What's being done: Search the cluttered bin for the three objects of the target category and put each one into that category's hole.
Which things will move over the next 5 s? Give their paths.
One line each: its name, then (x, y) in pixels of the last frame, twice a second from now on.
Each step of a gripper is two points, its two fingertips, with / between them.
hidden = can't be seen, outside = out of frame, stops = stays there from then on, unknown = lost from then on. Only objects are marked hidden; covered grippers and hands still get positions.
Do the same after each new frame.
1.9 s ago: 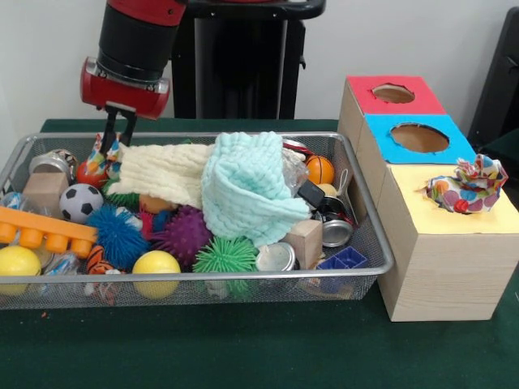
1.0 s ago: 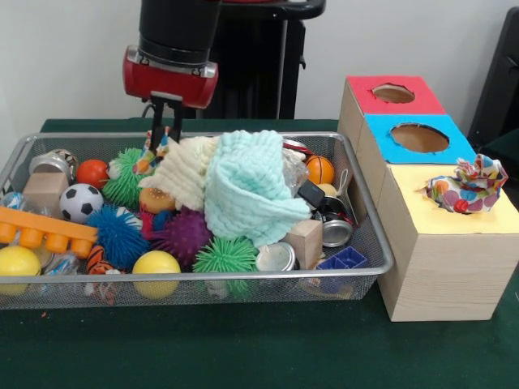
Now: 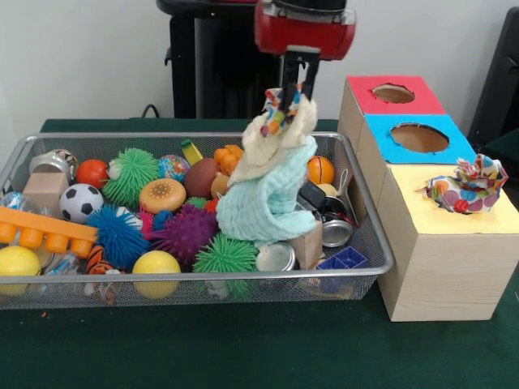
crumpled polka-dot paper: (281, 112) (320, 101) (321, 102) (306, 108) (257, 138) (217, 172) (189, 240) (183, 254) stops
cream cloth: (273, 142) (301, 132) (302, 132) (292, 137) (262, 163) (238, 189) (240, 231) (240, 239) stops
light blue cloth: (267, 194) (272, 197) (272, 197) (269, 198) (264, 220) (262, 224) stops
gripper: (288, 114)/(288, 114) (330, 102)/(330, 102) (330, 103)/(330, 103) (316, 108)/(316, 108) (271, 134)/(271, 134) (214, 170)/(212, 170) (223, 184)/(186, 180) (236, 189)/(199, 186) (205, 187)/(169, 184) (143, 198)/(105, 192) (143, 217)/(104, 212)

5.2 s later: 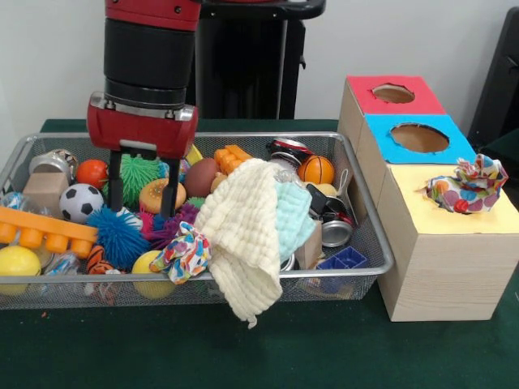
crumpled polka-dot paper: (183, 254) (183, 254) (183, 254) (183, 254) (183, 254) (182, 255) (181, 256) (180, 255) (174, 236) (177, 176) (212, 112)
gripper: (153, 217)/(115, 212) (178, 212)/(138, 208) (184, 216)/(144, 213) (188, 223)/(149, 220) (202, 244)/(164, 242) (213, 263)/(178, 262) (214, 269)/(179, 269) (188, 269)/(188, 269) (179, 251)/(179, 251) (179, 172)/(179, 172) (204, 109)/(204, 109)

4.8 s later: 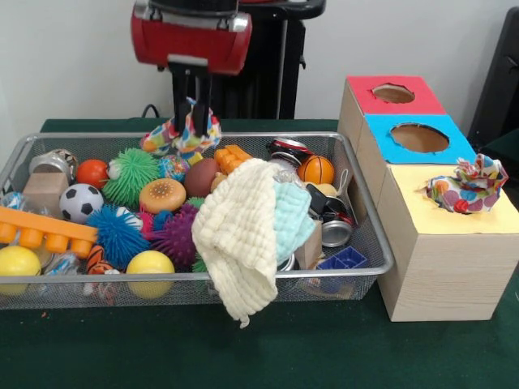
crumpled polka-dot paper: (183, 132) (246, 93) (352, 69) (437, 51) (483, 38) (483, 33) (474, 37) (464, 62) (451, 88) (438, 111) (439, 121)
gripper: (184, 137)/(184, 137) (253, 87)/(253, 87) (362, 66)/(362, 66) (477, 41)/(477, 41) outside outside (508, 26)/(508, 26) (495, 50)/(495, 50) (478, 78)/(478, 78) (464, 102)/(464, 102) (463, 113)/(463, 113)

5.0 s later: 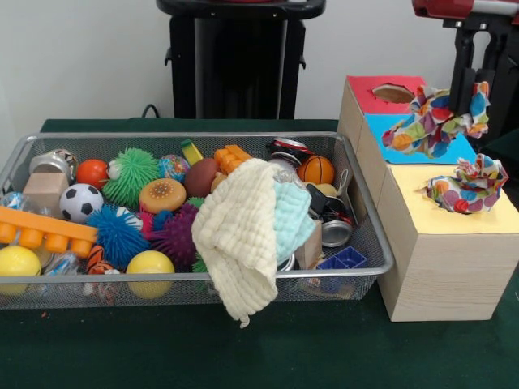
crumpled polka-dot paper: (439, 122) (443, 130) (451, 136) (455, 142) (457, 144) (461, 146) (464, 155) (453, 165) (457, 164) (473, 160) (477, 158)
gripper: (465, 116)/(465, 116) (469, 125)/(469, 125) (478, 133)/(478, 133) (477, 142)/(477, 142) (480, 141)/(480, 141) (487, 142)/(487, 142) (487, 156)/(487, 156) (472, 164)/(472, 164) (480, 163)/(480, 163) (506, 158)/(506, 158) (503, 156)/(503, 156)

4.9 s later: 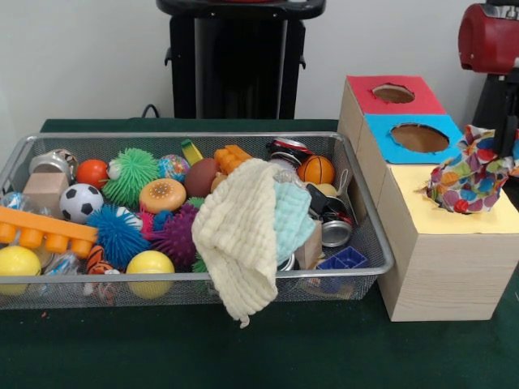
crumpled polka-dot paper: (478, 158) (470, 159) (451, 165) (453, 168) (461, 165) (457, 166) (452, 167) (449, 171) (451, 174) (459, 171) (461, 170)
crumpled polka-dot paper: (468, 186) (468, 186) (468, 187) (468, 187) (468, 187) (468, 187) (468, 187) (471, 187) (476, 187) (479, 187) (480, 188)
gripper: (506, 156)/(506, 156) (490, 159)/(490, 159) (468, 165)/(468, 165) (469, 169)/(469, 169) (478, 167)/(478, 167) (473, 167)/(473, 167) (469, 169)/(469, 169) (460, 178)/(460, 178) (464, 182)/(464, 182) (476, 176)/(476, 176) (481, 174)/(481, 174)

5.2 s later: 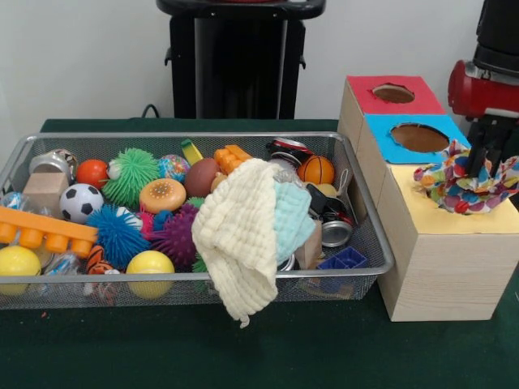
crumpled polka-dot paper: (460, 171) (450, 180) (448, 184) (446, 190) (447, 194) (448, 199) (447, 200) (444, 194) (442, 186) stops
crumpled polka-dot paper: (480, 188) (477, 187) (474, 189) (471, 192) (470, 197) (468, 202) (468, 202) (467, 197) (468, 188) stops
gripper: (476, 177)/(476, 177) (463, 188)/(463, 188) (458, 199)/(458, 199) (454, 216)/(454, 216) (450, 227)/(450, 227) (442, 246)/(442, 246) (442, 246)/(442, 246) (444, 240)/(438, 239) (444, 199)/(435, 198) (396, 173)/(354, 167) (378, 171)/(336, 164)

